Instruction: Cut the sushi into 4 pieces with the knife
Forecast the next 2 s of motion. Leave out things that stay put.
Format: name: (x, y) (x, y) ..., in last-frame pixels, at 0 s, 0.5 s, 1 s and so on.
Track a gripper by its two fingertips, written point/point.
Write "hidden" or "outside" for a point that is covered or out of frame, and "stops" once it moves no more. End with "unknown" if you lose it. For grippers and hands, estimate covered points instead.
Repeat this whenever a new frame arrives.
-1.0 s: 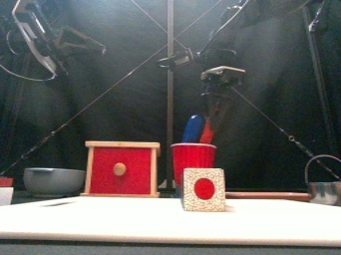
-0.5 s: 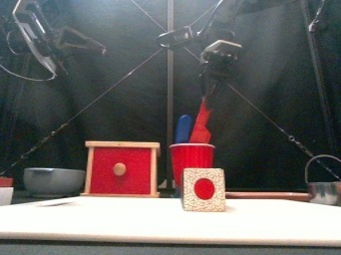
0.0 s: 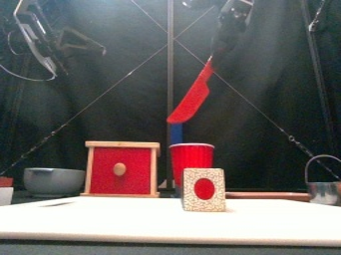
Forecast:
red plastic knife: (195, 95) (189, 63) (188, 67) (185, 75) (183, 80)
robot's left gripper: (95, 51)/(95, 50) (97, 46)/(97, 45) (105, 56)/(101, 36) (125, 72)/(122, 51) (139, 85)/(137, 66)
robot's right gripper: (213, 64)/(212, 65) (226, 35)/(226, 37) (233, 50)/(232, 52) (232, 56)/(232, 58) (232, 56)/(231, 59)

